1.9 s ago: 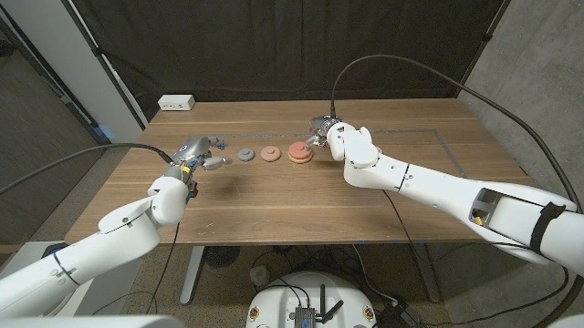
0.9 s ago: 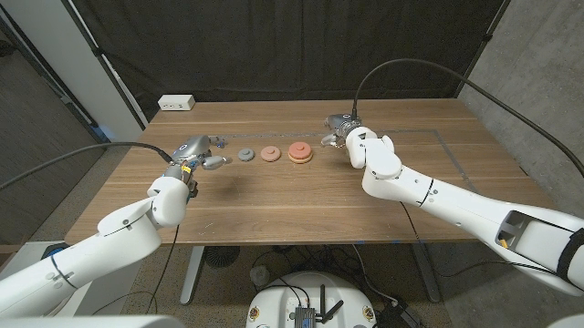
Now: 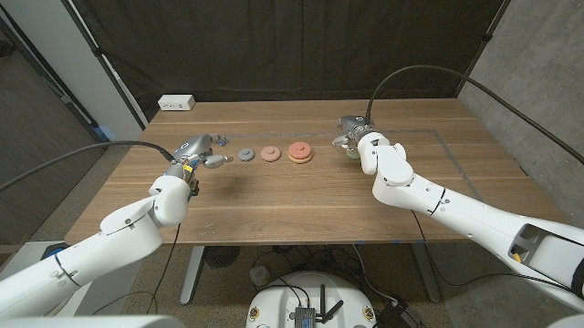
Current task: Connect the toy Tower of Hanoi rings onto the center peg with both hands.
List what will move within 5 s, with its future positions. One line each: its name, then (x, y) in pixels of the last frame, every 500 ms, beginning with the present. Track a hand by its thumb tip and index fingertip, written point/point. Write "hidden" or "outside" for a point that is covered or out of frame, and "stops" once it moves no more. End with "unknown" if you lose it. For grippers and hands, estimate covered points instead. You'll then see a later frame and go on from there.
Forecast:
left robot hand: (233, 159)/(227, 141) (232, 159)/(226, 141) (228, 159)/(223, 141) (229, 156)/(224, 139) (229, 153)/(225, 135) (231, 149)/(228, 132) (234, 146)/(233, 130) (239, 145)/(239, 128) (244, 143)/(244, 127) (250, 144)/(252, 127) (257, 145)/(260, 128)
right robot hand: (333, 145)/(339, 127) (337, 145)/(342, 128) (341, 146)/(347, 128) (342, 146)/(348, 128) (344, 146)/(349, 128) (344, 146)/(350, 128) (345, 147)/(351, 129) stops

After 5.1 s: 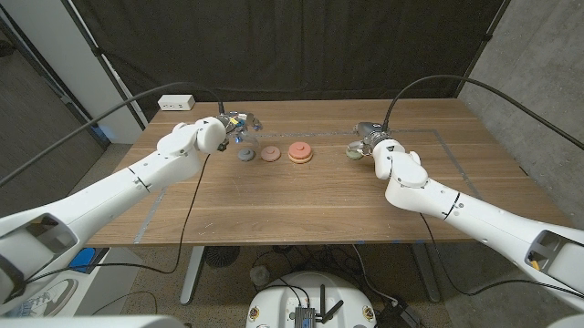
left robot hand: (258, 145)/(261, 128) (263, 150)/(266, 132) (267, 154)/(270, 136) (268, 158)/(272, 139) (270, 162)/(274, 142) stops

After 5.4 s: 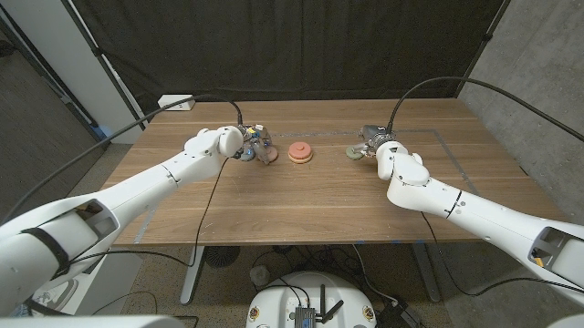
pink ring: (268, 153) (267, 149) (266, 144) (267, 139) (270, 136) (276, 134) (283, 134) (289, 135) (291, 136) (293, 137) (295, 139)
left robot hand: (267, 163)/(271, 145) (266, 158)/(270, 140) (265, 153)/(269, 135) (265, 148)/(270, 131) (268, 146)/(273, 128) (274, 145)/(279, 126) (280, 144)/(287, 126) (286, 144)/(292, 126) (288, 145)/(295, 127) (290, 146)/(297, 129) (292, 148)/(299, 131)

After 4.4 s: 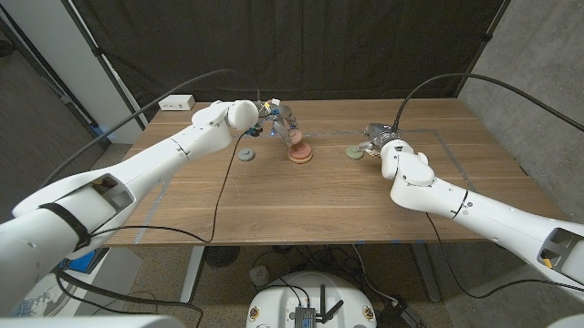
pink ring: (293, 137) (295, 139) (297, 141) (299, 142) stops
left robot hand: (289, 146)/(297, 128) (291, 148)/(299, 131) (293, 150)/(301, 132) (295, 152)/(302, 134) (296, 153)/(303, 136) stops

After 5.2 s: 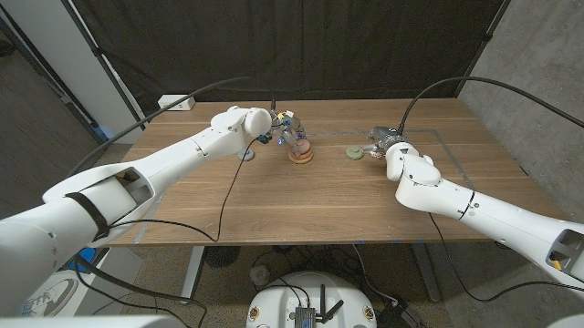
left robot hand: (298, 157)/(306, 137) (298, 157)/(305, 137) (298, 156)/(304, 136) (296, 154)/(302, 135) (292, 153)/(297, 134) (285, 153)/(288, 133) (276, 152)/(278, 132) (265, 150)/(266, 131) (257, 149)/(255, 131) (250, 149)/(246, 131) (247, 151)/(243, 133)

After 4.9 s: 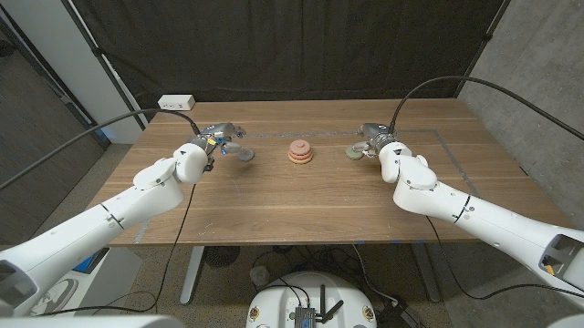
right robot hand: (352, 149)/(359, 132) (350, 149)/(357, 132) (348, 150)/(355, 133) (348, 152)/(355, 136) (348, 155)/(356, 138) (349, 157)/(356, 141) stops

